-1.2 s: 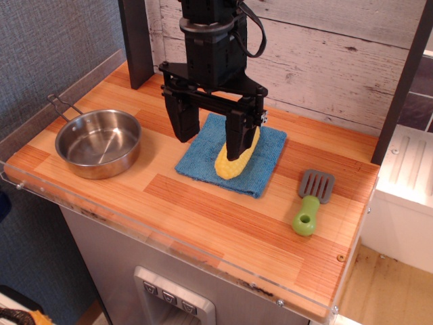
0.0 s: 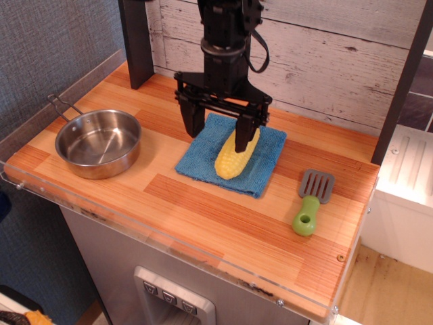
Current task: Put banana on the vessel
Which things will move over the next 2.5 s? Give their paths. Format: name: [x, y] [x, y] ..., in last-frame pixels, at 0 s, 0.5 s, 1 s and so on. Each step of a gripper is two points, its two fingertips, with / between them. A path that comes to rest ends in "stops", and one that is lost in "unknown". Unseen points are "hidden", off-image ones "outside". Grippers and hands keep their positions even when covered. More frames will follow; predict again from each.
yellow toy corn cob: [237, 151] [239, 152] [237, 149] [173, 130] [108, 112] [100, 133]
black robot gripper: [194, 135]/[240, 150] [214, 154]/[253, 166] [218, 153]/[252, 165] [154, 136]/[188, 146] [90, 119]/[124, 126] [88, 121]/[130, 128]

